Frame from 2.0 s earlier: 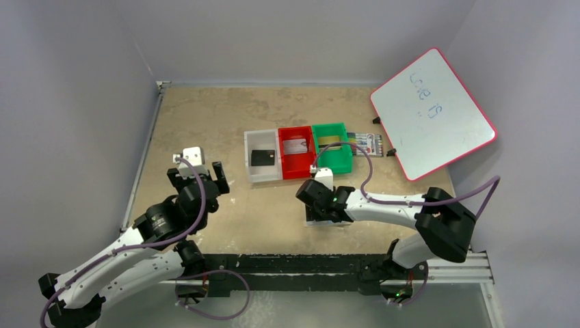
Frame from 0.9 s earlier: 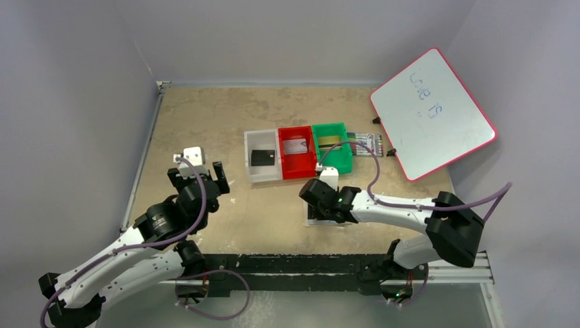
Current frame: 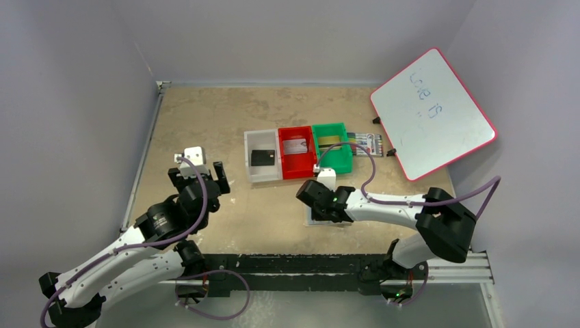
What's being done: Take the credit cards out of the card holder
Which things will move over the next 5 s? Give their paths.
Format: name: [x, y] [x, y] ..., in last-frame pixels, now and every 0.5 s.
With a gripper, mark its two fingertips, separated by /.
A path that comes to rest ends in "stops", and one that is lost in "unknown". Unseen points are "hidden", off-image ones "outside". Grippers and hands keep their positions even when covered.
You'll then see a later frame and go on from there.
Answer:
card holder with blue sleeves: [329, 210] [315, 207] [301, 210] stops
gold credit card: hidden [306, 206] [291, 211] stops
robot's left gripper: [195, 174]/[222, 170] [195, 174]/[223, 170] [233, 177]/[256, 175] [278, 197]/[295, 195] [291, 201]/[305, 198] [298, 206]/[309, 203] [308, 207]/[317, 206] [312, 213]/[322, 212] [315, 208]/[325, 207] [297, 198]/[309, 198] [272, 203]/[286, 202]
robot's right gripper: [318, 212]/[318, 212] [313, 205]/[313, 205] [298, 208]/[298, 208] [299, 212]/[299, 212] [301, 213]/[301, 213] [304, 213]/[306, 213] [317, 210]/[326, 213] [331, 203]/[340, 207] [331, 194]/[341, 199] [319, 196]/[328, 199] [300, 207]/[305, 207]

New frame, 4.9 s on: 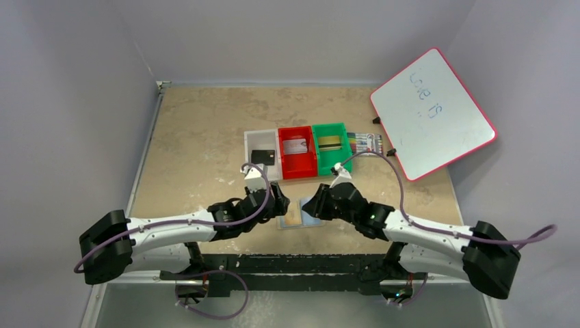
gold credit card: [293, 214] [293, 214] [293, 214] [294, 214] [295, 213] [296, 212] [300, 211] [302, 211] [302, 211] stops
robot's left gripper: [274, 201]/[288, 200] [265, 205]/[282, 203] [271, 211]/[287, 210] [279, 212]/[293, 212] [283, 214]/[291, 214] [284, 213]/[289, 214] [285, 213]/[288, 213] [284, 213]/[291, 214] [286, 205]/[297, 206] [296, 212]/[306, 213] [300, 213]/[306, 214]

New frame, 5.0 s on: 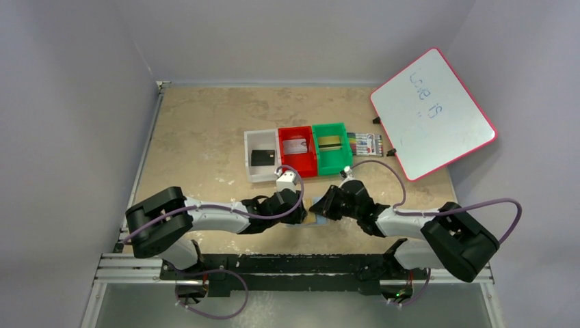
gold credit card: [307, 210] [307, 209] [310, 209] [310, 208] [312, 205] [318, 185] [318, 174] hidden hidden hidden hidden
robot's left gripper: [300, 213]/[306, 214] [299, 213]/[305, 214] [296, 214]/[303, 215] [298, 214]/[306, 216] [296, 214]/[302, 215] [284, 205]/[295, 206] [252, 187]/[272, 189] [228, 176]/[252, 178] [214, 173]/[238, 174] [211, 173]/[235, 173] [207, 175]/[231, 174]
robot's right gripper: [309, 209]/[311, 210] [310, 208]/[310, 208] [314, 208]/[314, 208] [312, 207]/[313, 208] [313, 205]/[313, 205] [320, 187]/[320, 187] [322, 176]/[322, 176] [331, 150]/[331, 150] [334, 137]/[334, 137] [331, 140]/[331, 140] [329, 135]/[329, 135]

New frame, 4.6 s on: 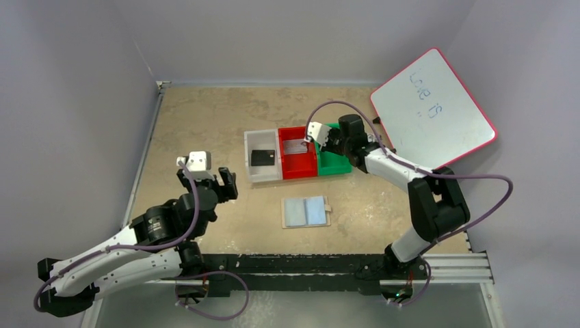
robot's left gripper: [210, 174]/[234, 173] [206, 175]/[231, 174] [204, 177]/[229, 175] [202, 178]/[227, 177] [201, 179]/[226, 177] stops
robot's right gripper: [330, 139]/[330, 139] [329, 136]/[329, 136] [329, 139]/[329, 139] [329, 146]/[330, 137] [329, 136]/[332, 128] [327, 146]/[331, 145] [327, 157]/[330, 157] [325, 152]/[329, 152] [327, 148]/[332, 148] [326, 146]/[334, 146] [334, 135]/[359, 138]

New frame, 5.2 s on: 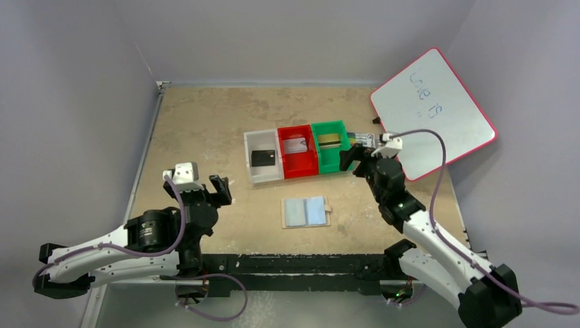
robot's left gripper: [198, 180]/[227, 178] [211, 177]/[244, 178] [192, 153]/[224, 147] [167, 171]/[196, 158] [183, 169]/[211, 160] [155, 165]/[182, 150] [158, 170]/[184, 154] [162, 169]/[187, 155] stops
robot's right gripper: [341, 151]/[365, 154] [324, 161]/[344, 164] [300, 176]/[320, 173] [285, 202]/[307, 199] [287, 200]/[310, 198] [289, 198]/[313, 198] [290, 212]/[309, 211] [292, 209]/[300, 209] [289, 208]/[300, 208] [284, 208]/[299, 206] [284, 211]/[300, 208]

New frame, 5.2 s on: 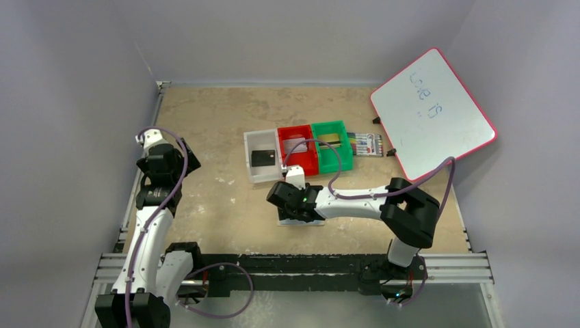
robot's left gripper: [165, 170]/[191, 157] [166, 171]/[192, 158] [167, 170]/[192, 157] [167, 170]/[193, 157] [168, 170]/[193, 157] [170, 170]/[195, 158] [170, 170]/[195, 158] [194, 165]/[216, 156] [252, 188]/[266, 186] [279, 207]/[288, 208] [280, 207]/[286, 207]
robot's right gripper: [285, 211]/[302, 207] [281, 210]/[298, 206] [283, 210]/[292, 208] [286, 210]/[287, 209] [296, 204]/[297, 204] [306, 204]/[307, 204] [288, 206]/[288, 206] [289, 208]/[290, 208] [292, 208]/[293, 208] [294, 207]/[294, 207] [299, 208]/[300, 208]

